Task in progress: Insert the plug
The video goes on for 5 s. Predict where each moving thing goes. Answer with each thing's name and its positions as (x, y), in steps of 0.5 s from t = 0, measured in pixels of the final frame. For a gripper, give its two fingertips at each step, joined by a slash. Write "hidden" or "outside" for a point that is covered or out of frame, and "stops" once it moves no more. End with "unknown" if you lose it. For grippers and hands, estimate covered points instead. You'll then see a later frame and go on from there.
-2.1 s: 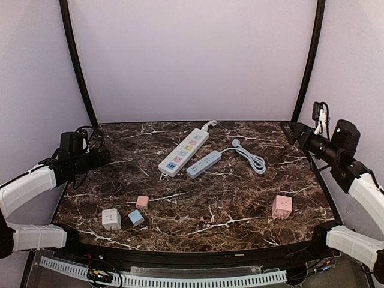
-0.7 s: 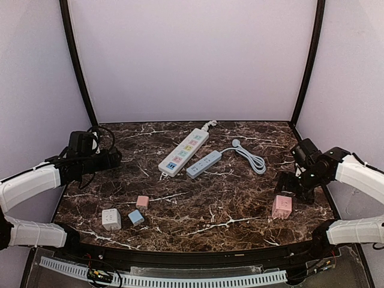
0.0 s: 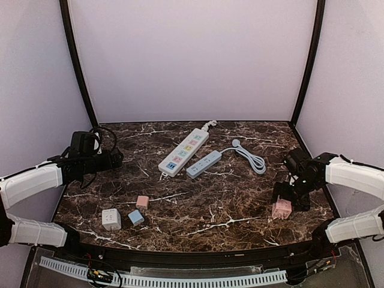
pink cube socket adapter: (282, 207) (280, 208) (261, 179) (248, 159) (230, 148) (209, 141) (203, 138) (204, 140) (205, 140) (203, 140) (197, 142)
robot's left gripper: (103, 161)/(123, 156) (104, 160)/(124, 156) (113, 154)/(132, 150) (125, 150)/(141, 148) (149, 146)/(166, 151) (180, 143)/(197, 152) (194, 146)/(208, 158) (197, 140)/(212, 157) (199, 138)/(213, 153) (198, 143)/(210, 155) (191, 143)/(201, 156)
robot's right gripper: (272, 201)/(294, 208) (272, 203)/(286, 207) (257, 177)/(269, 181) (247, 158)/(257, 161) (228, 144)/(237, 151) (209, 139)/(216, 147) (203, 136)/(209, 144) (205, 137)/(207, 146) (207, 136)/(208, 147) (207, 138)/(208, 149) (201, 140)/(207, 153)

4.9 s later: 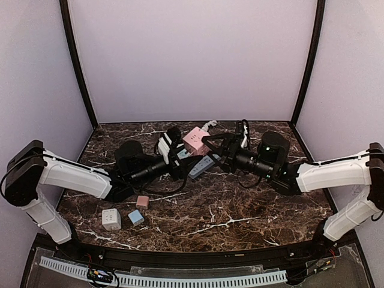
pink cube socket adapter: (197, 141) (199, 149) (202, 159) (205, 165) (208, 168) (208, 165) (208, 161) (223, 151) (228, 152) (229, 152) (231, 161)
light blue power strip: (204, 164) (204, 164) (204, 164) (204, 164) (204, 164) (204, 164) (204, 164) (204, 164) (204, 164) (203, 164) (200, 177)
robot's left gripper: (191, 144)/(202, 157) (193, 149)/(200, 164) (196, 161)/(200, 175) (200, 165)/(200, 181) (203, 167)/(203, 183) (204, 167)/(204, 183) (194, 162)/(201, 183) (189, 164)/(201, 175) (189, 168)/(201, 176) (190, 171)/(196, 176) (186, 187)/(193, 192)
robot's right gripper: (203, 140)/(208, 153) (202, 148)/(211, 149) (206, 167)/(213, 144) (208, 177)/(205, 158) (208, 181)/(203, 162) (207, 180)/(202, 164) (204, 170)/(204, 156) (217, 155)/(226, 145) (222, 156)/(232, 147) (222, 156)/(232, 147) (225, 164)/(235, 156)

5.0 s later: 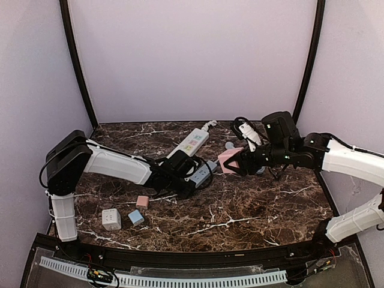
pink cube socket adapter: (231, 160) (227, 167) (213, 173) (201, 184) (196, 188) stops
light blue power strip: (200, 176) (200, 186) stops
robot's left gripper: (186, 186)/(193, 191) (181, 199)/(193, 206) (157, 177)/(178, 186) (134, 171)/(157, 174) (131, 172)/(154, 175) stops
robot's right gripper: (225, 164)/(235, 156) (223, 171)/(234, 164) (205, 178)/(216, 171) (190, 189)/(202, 182) (186, 193)/(198, 186) stops

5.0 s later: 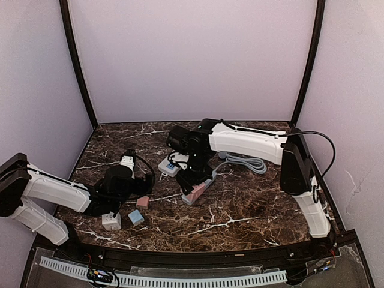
robot's left gripper: (129, 171)/(152, 174) (129, 172)/(152, 176) (130, 172)/(153, 176) (131, 172)/(154, 176) (131, 172)/(154, 177) (129, 172)/(152, 177) (126, 174)/(148, 178) (125, 184)/(146, 188) (135, 190)/(154, 195) (132, 198)/(149, 203) (136, 201)/(149, 205)
robot's right gripper: (186, 193)/(198, 185) (185, 193)/(197, 185) (187, 196)/(198, 187) (186, 197)/(196, 187) (187, 198)/(197, 189) (184, 196)/(195, 187) (181, 197)/(193, 185) (178, 192)/(194, 177) (190, 180)/(207, 166) (198, 176)/(216, 163) (199, 177)/(217, 163)

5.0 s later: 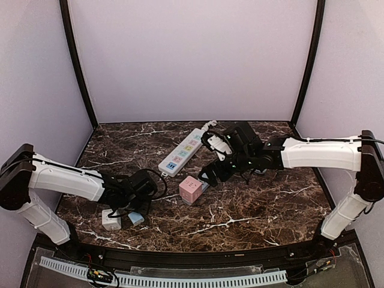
small pink plug: hidden hidden hidden (189, 182) (193, 181) (203, 176) (212, 166) (218, 159) (220, 157) stops
robot's left gripper: (137, 202)/(149, 205) (150, 195)/(158, 199) (175, 179)/(182, 187) (189, 179)/(194, 189) (193, 177)/(198, 190) (183, 170)/(198, 194) (176, 179)/(194, 197) (185, 180)/(197, 189) (184, 181)/(196, 190) (176, 194)/(191, 207) (177, 190)/(194, 207)
robot's right gripper: (200, 176)/(217, 163) (200, 173)/(218, 160) (198, 176)/(213, 170) (192, 181)/(201, 180) (195, 183)/(198, 183) (203, 178)/(207, 177) (214, 163)/(218, 161) (218, 160)/(222, 158) (220, 160)/(224, 157) stops

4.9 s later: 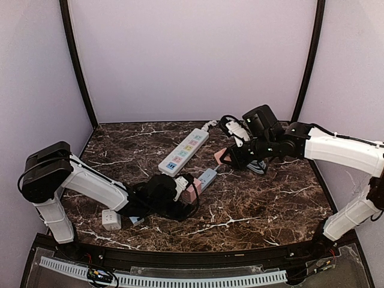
pink cube socket adapter: (190, 188) (191, 189) (193, 189) (186, 206) (183, 214) stops
light blue power strip: (199, 186) (200, 186) (202, 185) (200, 206) (199, 215) stops
small pink plug: (222, 157) (222, 157) (223, 160) (223, 168) (217, 181) (206, 198) (202, 205) stops
robot's left gripper: (177, 191)/(194, 208) (179, 183)/(196, 199) (187, 183)/(197, 195) (186, 197)/(191, 212) (177, 206)/(182, 225) (163, 191)/(174, 214) (133, 172)/(152, 187) (130, 172)/(150, 185) stops
robot's right gripper: (222, 159)/(226, 156) (222, 159)/(226, 157) (222, 163)/(227, 160) (224, 168)/(228, 164) (214, 199)/(214, 193) (209, 203)/(208, 197) (205, 209)/(203, 203) (204, 210)/(202, 205) stops

